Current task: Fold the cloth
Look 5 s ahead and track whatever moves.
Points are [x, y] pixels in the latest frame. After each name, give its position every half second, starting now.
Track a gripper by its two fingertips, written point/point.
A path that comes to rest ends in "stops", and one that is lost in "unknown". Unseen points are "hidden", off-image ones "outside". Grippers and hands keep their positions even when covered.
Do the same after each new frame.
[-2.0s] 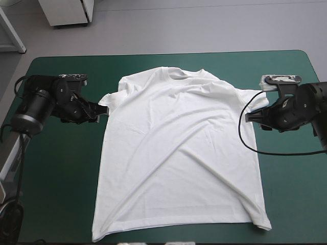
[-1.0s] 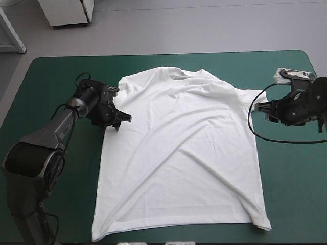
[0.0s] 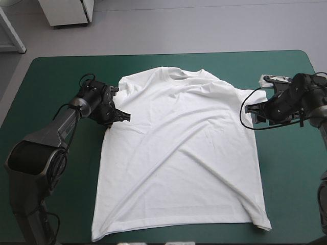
white T-shirt: [180, 151] [180, 151] [180, 151] [181, 150] [182, 146] [183, 121] [183, 87] [185, 83] [184, 52] [183, 83] [182, 101]
left gripper: [108, 127]/[110, 128] [109, 127]/[111, 127] [109, 127]/[111, 127] [109, 121]/[111, 121] [108, 106]/[110, 107] [95, 78]/[98, 79] [77, 48]/[80, 48] [80, 39]/[83, 39] [99, 23]/[102, 23] [112, 72]/[114, 72] [108, 124]/[110, 124]
right gripper: [254, 123]/[268, 123] [251, 125]/[261, 125] [247, 127]/[253, 127] [247, 123]/[250, 122] [250, 108]/[253, 108] [262, 80]/[265, 80] [278, 48]/[281, 48] [276, 37]/[279, 37] [264, 26]/[266, 26] [251, 78]/[254, 78] [247, 129]/[249, 129]

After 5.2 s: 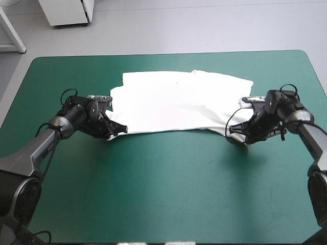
white T-shirt: [181, 105] [179, 130] [178, 132] [178, 133] [178, 133] [178, 133] [178, 133] [178, 133] [181, 133] stops
left gripper: [106, 138]/[108, 138] [99, 174]/[101, 174] [94, 163]/[101, 163] [90, 152]/[102, 151] [82, 144]/[96, 144] [80, 146]/[93, 147] [80, 153]/[92, 154] [86, 154]/[96, 154] [106, 147]/[112, 147] [122, 145]/[125, 145] [121, 147]/[129, 147]
right gripper: [246, 143]/[249, 143] [252, 176]/[254, 176] [253, 163]/[260, 163] [254, 150]/[266, 150] [256, 137]/[270, 138] [258, 132]/[272, 133] stops

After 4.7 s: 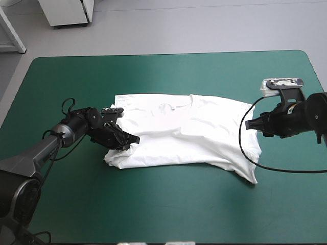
left gripper: [124, 149]/[127, 149] [119, 146]/[130, 147] [113, 133]/[126, 135] [95, 137]/[107, 140] [100, 153]/[113, 155] [104, 162]/[115, 164] [108, 165]/[115, 166] [112, 167]/[115, 168] stops
right gripper: [259, 132]/[272, 133] [259, 132]/[272, 133] [261, 132]/[275, 133] [272, 130]/[285, 131] [267, 141]/[281, 143] [263, 150]/[276, 151] [259, 155]/[273, 156] [256, 159]/[269, 161] [251, 165]/[264, 166] [246, 172]/[257, 172] [245, 175]/[249, 175]

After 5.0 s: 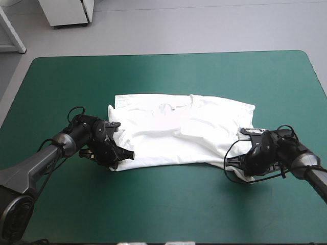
white T-shirt: [183, 133] [184, 116] [185, 105] stops
left gripper: [113, 168]/[115, 168] [114, 120]/[116, 120] [121, 96]/[123, 97] [125, 88]/[128, 88] [122, 87]/[129, 88] [120, 87]/[131, 87] [137, 94]/[148, 95] [163, 104]/[174, 108] [170, 113]/[180, 117] stops
right gripper: [245, 175]/[248, 175] [250, 127]/[253, 127] [251, 100]/[254, 100] [247, 88]/[250, 88] [245, 88]/[253, 88] [243, 87]/[255, 87] [250, 84]/[263, 85] [262, 81]/[275, 82] [263, 85]/[275, 86] [248, 105]/[258, 106] [240, 109]/[249, 110]

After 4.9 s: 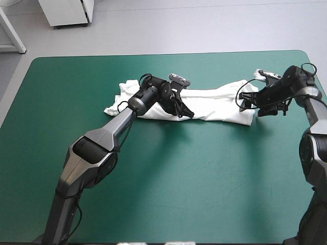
white T-shirt: [184, 104] [183, 102] [181, 101] [180, 95] [176, 96] [166, 97] [156, 98] [150, 99] stops
left gripper: [170, 113]/[180, 117] [170, 113]/[180, 117] [170, 113]/[180, 117] [170, 113]/[180, 117] [169, 113]/[179, 118] [140, 133]/[150, 137] [111, 152]/[121, 156] [100, 165]/[110, 169] [100, 169]/[109, 173] [100, 167]/[110, 171] [101, 166]/[111, 171]
right gripper: [241, 110]/[250, 111] [239, 106]/[245, 107] [237, 101]/[239, 102] [233, 80]/[235, 81] [217, 82]/[219, 83] [191, 83]/[193, 84] [164, 84]/[166, 85] [142, 98]/[144, 99] [132, 108]/[138, 108] [140, 97]/[150, 97] [157, 77]/[168, 78]

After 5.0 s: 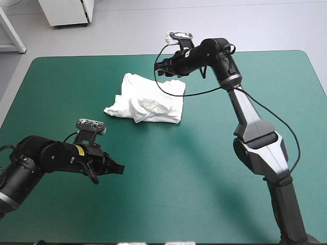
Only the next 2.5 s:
white T-shirt: [148, 101] [148, 101] [149, 101] [159, 100] [198, 100] [259, 107]
right gripper: [159, 75]/[170, 76] [177, 97]/[190, 98] [173, 107]/[183, 109] [186, 105]/[191, 106] [227, 109]/[230, 109] [290, 122]/[293, 122]

